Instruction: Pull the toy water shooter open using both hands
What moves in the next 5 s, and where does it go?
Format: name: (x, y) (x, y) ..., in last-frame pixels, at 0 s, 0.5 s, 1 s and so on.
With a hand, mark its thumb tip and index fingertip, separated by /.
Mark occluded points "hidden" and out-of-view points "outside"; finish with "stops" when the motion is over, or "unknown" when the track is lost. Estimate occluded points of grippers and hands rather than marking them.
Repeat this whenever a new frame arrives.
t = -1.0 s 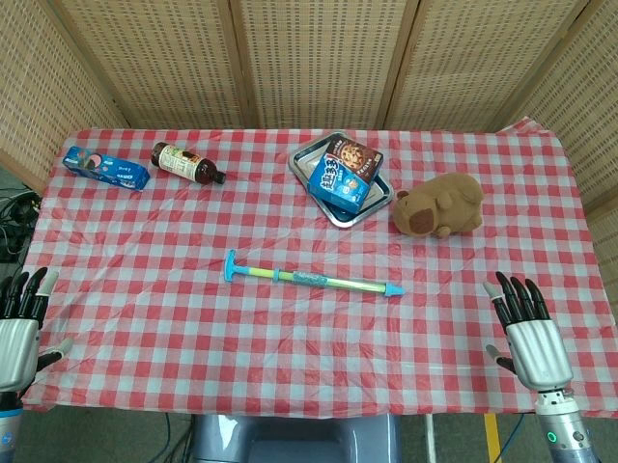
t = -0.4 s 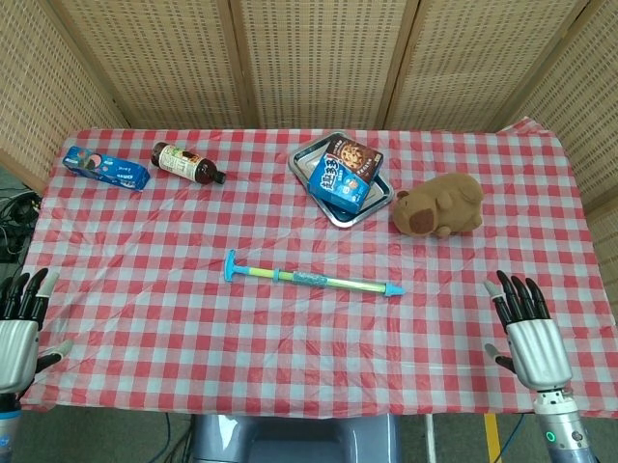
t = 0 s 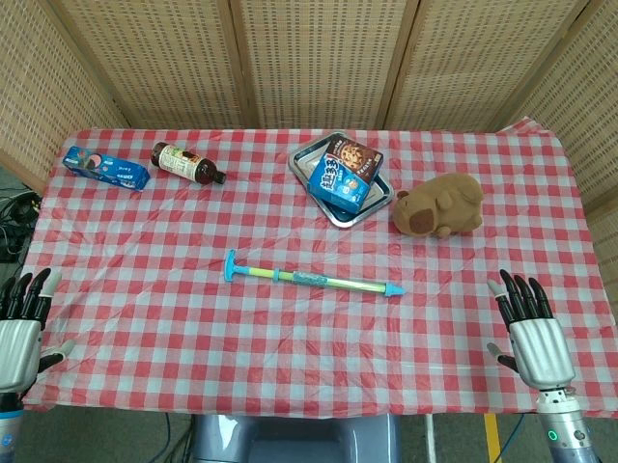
blue and green toy water shooter: (310, 280) (310, 280) (310, 280) (310, 280) (310, 280) (310, 280) (310, 280) (311, 281) (305, 288) (295, 277) (279, 254)
left robot hand: (72, 342)/(59, 275) (80, 330)/(64, 267) (137, 288)/(136, 263) (199, 265)/(203, 241) (236, 277)/(245, 252) (248, 284)/(257, 262) (249, 284)/(258, 265) (250, 284)/(258, 267) (245, 280)/(253, 264) (234, 265)/(238, 252) (212, 245)/(213, 231)
right robot hand: (489, 344)/(490, 281) (488, 343)/(488, 281) (492, 334)/(497, 269) (502, 331)/(507, 265) (504, 330)/(512, 263) (505, 330)/(513, 263) (503, 331)/(512, 264) (501, 333)/(510, 265) (500, 335)/(509, 266) (496, 330)/(508, 264) (477, 314)/(480, 263)

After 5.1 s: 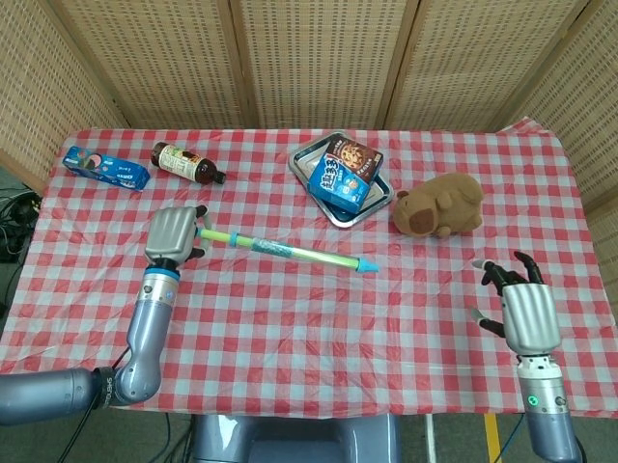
blue and green toy water shooter: (276, 249) (276, 239) (285, 244) (302, 249) (310, 254) (312, 255) (317, 257) (321, 259) (318, 269) (312, 285) (307, 304)
left robot hand: (208, 240)/(208, 227) (204, 233)/(204, 219) (213, 237)/(214, 223) (229, 240)/(230, 226) (236, 244)/(237, 231) (228, 247)/(229, 233) (211, 249)/(212, 237) (194, 252)/(194, 240) (184, 261)/(185, 248) (175, 278)/(176, 254) (163, 298)/(164, 246)
right robot hand: (472, 311)/(473, 263) (423, 292)/(424, 253) (391, 286)/(389, 248) (385, 284)/(388, 249) (388, 281)/(394, 257) (397, 279)/(402, 260) (422, 280)/(429, 260) (449, 282)/(455, 264) (451, 291)/(456, 267) (449, 305)/(451, 266) (450, 319)/(453, 256)

